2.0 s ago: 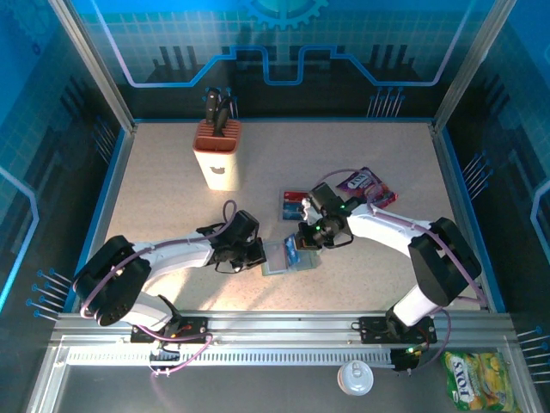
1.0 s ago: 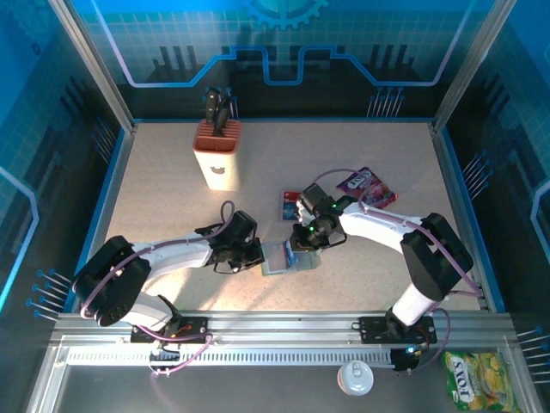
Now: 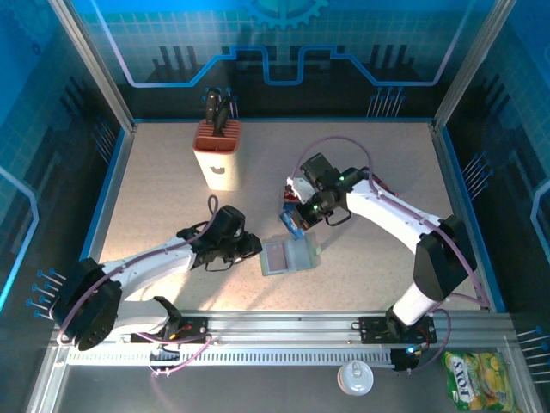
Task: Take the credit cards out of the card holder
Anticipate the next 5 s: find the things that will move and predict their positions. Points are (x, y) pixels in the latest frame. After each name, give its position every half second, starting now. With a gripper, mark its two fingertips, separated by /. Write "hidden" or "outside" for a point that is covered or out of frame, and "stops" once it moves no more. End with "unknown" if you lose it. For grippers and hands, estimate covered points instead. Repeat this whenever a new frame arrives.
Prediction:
blue credit card: (291, 225) (297, 210) (298, 201) (298, 202) (298, 207) stops
robot's left gripper: (252, 252)/(259, 249) (240, 251)/(251, 246) (232, 250)/(247, 242) (230, 249)/(245, 241) (229, 250)/(244, 241) (231, 250)/(245, 242) (239, 250)/(253, 241) (257, 258)/(266, 254) (264, 260)/(265, 260) stops
robot's right gripper: (296, 223)/(297, 223) (302, 207)/(302, 207) (303, 197)/(303, 196) (301, 199)/(301, 199) (303, 207)/(303, 203) (303, 208)/(304, 203) (290, 214)/(293, 209) (295, 235)/(301, 231) (299, 242)/(305, 238) (296, 245)/(302, 242) (290, 248)/(293, 248)

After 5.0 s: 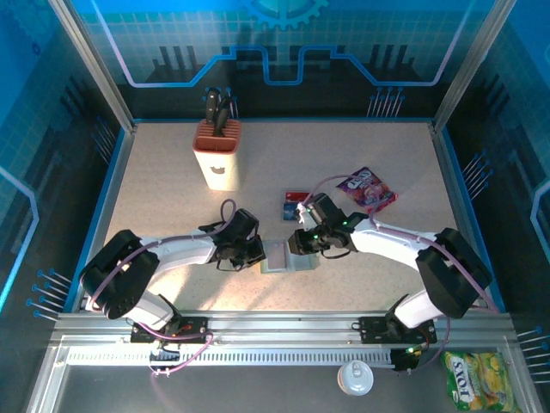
robot's left gripper: (261, 259)/(262, 258) (261, 257)/(261, 257) (261, 257)/(261, 257) (261, 257)/(261, 257) (261, 257)/(261, 257) (259, 257)/(259, 256) (261, 251)/(267, 248) (269, 254)/(275, 249) (272, 252)/(277, 248) (273, 253)/(277, 250) (278, 249)/(282, 246)
robot's right gripper: (290, 248)/(293, 248) (280, 254)/(285, 255) (275, 254)/(282, 256) (276, 256)/(283, 257) (278, 256)/(285, 257) (281, 257)/(288, 258) (282, 256)/(288, 258) (282, 256)/(288, 258) (282, 256)/(288, 258) (284, 256)/(290, 258) (295, 246)/(302, 248)

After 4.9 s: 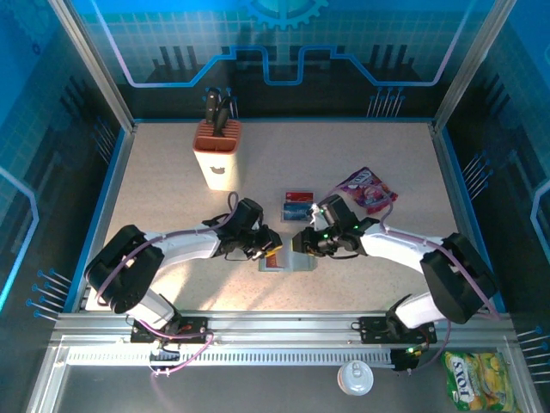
robot's left gripper: (277, 249)/(281, 246) (288, 247)/(293, 244) (299, 249)/(303, 246) (300, 248)/(307, 244) (287, 248)/(294, 244) (270, 252)/(274, 248) (267, 251)/(268, 251) stops
robot's right gripper: (293, 248)/(299, 250) (306, 241)/(312, 243) (314, 244)/(321, 246) (314, 244)/(321, 246) (310, 249)/(317, 251) (293, 249)/(300, 251) (283, 250)/(291, 251) (281, 250)/(288, 252) (279, 252)/(287, 253) (278, 254)/(285, 255) (275, 252)/(281, 253)

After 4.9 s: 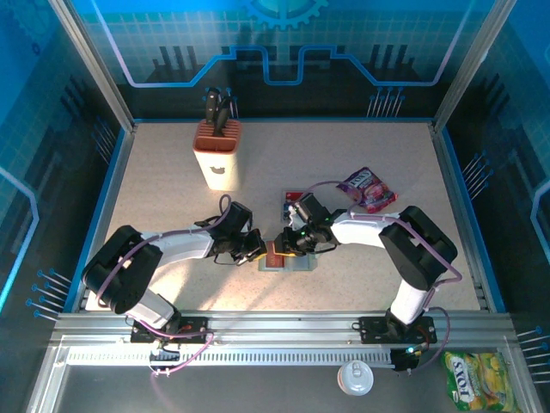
robot's right gripper: (276, 252)/(282, 253) (276, 252)/(282, 254) (279, 253)/(285, 253) (278, 250)/(285, 251) (281, 247)/(288, 248) (285, 251)/(293, 252) stops

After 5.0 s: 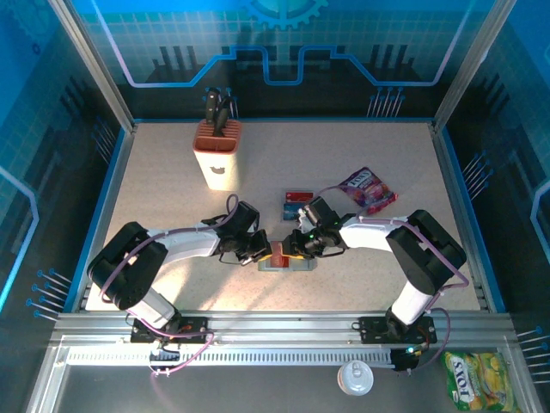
red credit card: (279, 255) (279, 254) (279, 253) (284, 251) (295, 244) (306, 238) (312, 223) (311, 200) (303, 189) (301, 190) (299, 197)
robot's left gripper: (270, 255)/(270, 255) (270, 255)/(270, 255) (270, 255)/(270, 255) (269, 255)/(270, 255) (268, 256)/(268, 256) (265, 250)/(266, 249) (263, 247)/(265, 246) (261, 244)/(262, 243) (262, 241)/(266, 239) stops
robot's right gripper: (283, 253)/(290, 255) (281, 252)/(287, 254) (285, 253)/(287, 254) (289, 251)/(291, 251) (296, 249)/(297, 250) (310, 241)/(310, 241) (319, 222)/(319, 221) (316, 199)/(316, 199) (306, 184)/(306, 183) (304, 189)/(304, 188) (303, 191)/(304, 188)

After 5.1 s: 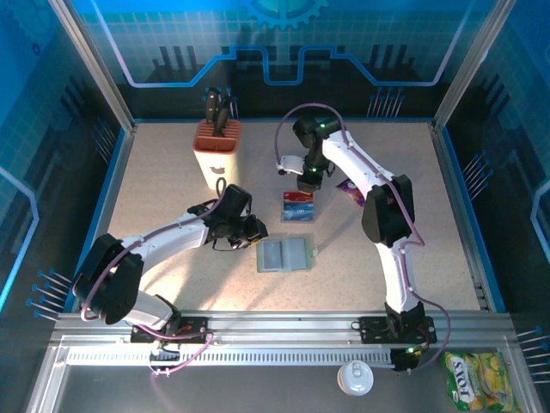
robot's left gripper: (260, 239)/(265, 236) (257, 245)/(262, 243) (256, 256)/(259, 255) (260, 257)/(260, 257) (259, 261)/(259, 261) stops
robot's right gripper: (304, 191)/(304, 188) (297, 205)/(300, 201) (290, 234)/(294, 232) (282, 241)/(284, 241) (277, 249)/(281, 249) (272, 249)/(278, 250) (270, 254)/(277, 255) (269, 255)/(277, 256) (271, 255)/(280, 257) stops

